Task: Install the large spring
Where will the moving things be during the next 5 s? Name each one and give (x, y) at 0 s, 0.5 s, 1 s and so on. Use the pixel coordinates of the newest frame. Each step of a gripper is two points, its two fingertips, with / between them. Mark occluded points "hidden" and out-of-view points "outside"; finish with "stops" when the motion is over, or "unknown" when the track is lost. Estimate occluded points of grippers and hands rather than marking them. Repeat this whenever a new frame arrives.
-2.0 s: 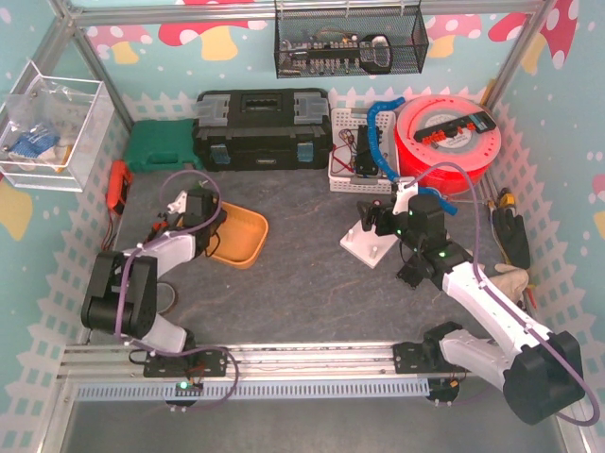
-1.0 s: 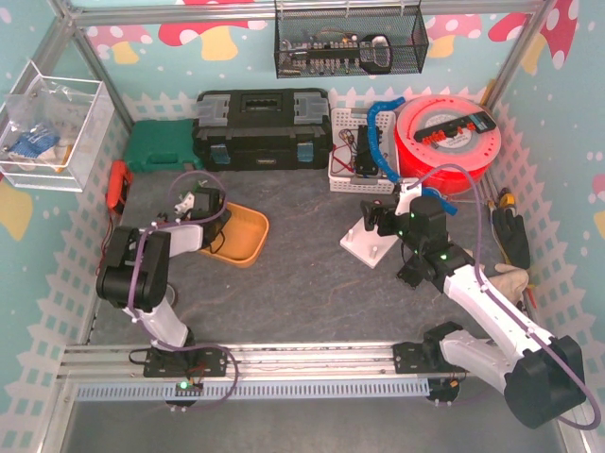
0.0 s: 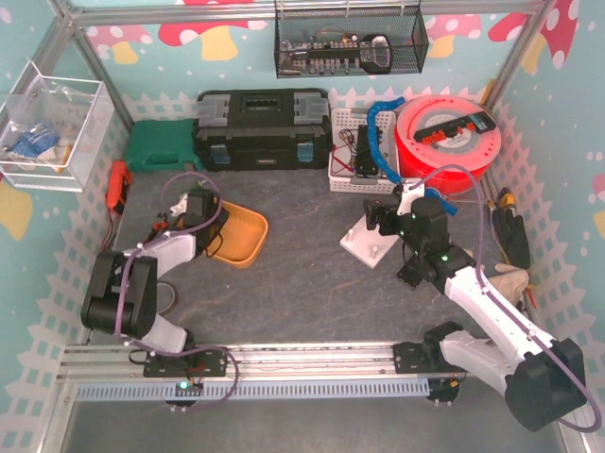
large red spring: hidden (220, 208) (250, 213) (284, 226) (302, 225) (320, 225) (336, 225) hidden hidden hidden hidden
robot's left gripper: (215, 218)/(220, 210) (217, 218)/(222, 211) (255, 216)/(262, 218) (282, 226)/(290, 233) (288, 231)/(295, 239) (281, 222)/(298, 238) (260, 208)/(291, 226) (260, 212)/(291, 232) stops
robot's right gripper: (365, 201)/(399, 199) (363, 202)/(396, 200) (330, 205)/(355, 196) (289, 220)/(306, 206) (283, 231)/(293, 223) (291, 227)/(297, 223) (342, 219)/(352, 217) (366, 232)/(376, 232) (371, 237)/(381, 237) (369, 241)/(379, 241) (365, 239)/(381, 239)

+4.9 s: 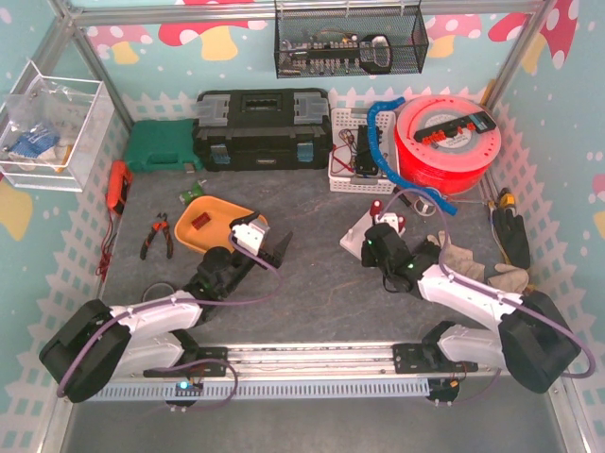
large red spring: (200, 221) hidden hidden hidden hidden hidden hidden hidden hidden (268, 209) (283, 226)
robot's left gripper: (260, 213)/(291, 234) (229, 184)/(265, 191) (203, 185)/(222, 187) (201, 206)/(214, 211) (196, 215)/(209, 221) (198, 219)/(211, 226) (199, 218)/(213, 224) (203, 219)/(213, 222) (209, 219)/(218, 222) (254, 201)/(263, 206) (285, 225)/(292, 234)
robot's right gripper: (366, 241)/(379, 241) (358, 208)/(387, 206) (361, 212)/(398, 209) (359, 213)/(395, 209) (359, 213)/(394, 209) (359, 213)/(394, 209) (360, 213)/(395, 209) (361, 212)/(396, 208) (361, 212)/(396, 208) (346, 217)/(378, 210) (316, 226)/(331, 218)

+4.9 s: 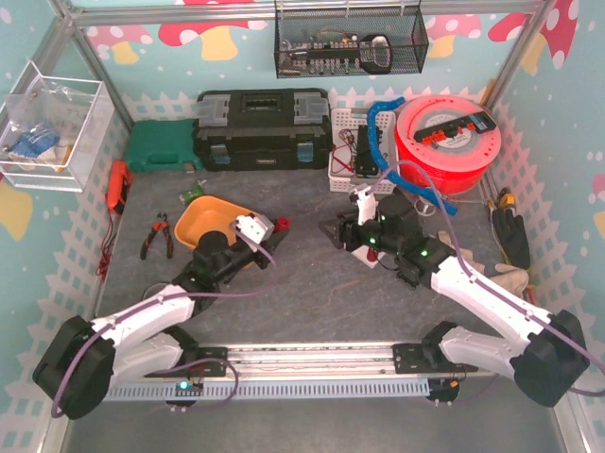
large red spring: (281, 225) (294, 232) (302, 235) (309, 233) (337, 223) hidden hidden hidden hidden (349, 236) (349, 236)
robot's left gripper: (280, 223)/(288, 230) (293, 230)/(300, 239) (300, 232)/(306, 242) (298, 227)/(308, 240) (271, 204)/(301, 226) (246, 201)/(279, 214) (245, 203)/(278, 215) (244, 204)/(277, 217) (242, 206)/(275, 218) (200, 192)/(236, 196) (187, 204)/(222, 206)
robot's right gripper: (320, 224)/(338, 215) (300, 230)/(313, 222) (292, 234)/(305, 226) (297, 232)/(303, 228) (335, 213)/(344, 211) (351, 217)/(360, 216) (347, 222)/(356, 221) (345, 226)/(354, 225) (343, 221)/(360, 218) (386, 174)/(425, 179) (428, 194)/(466, 200)

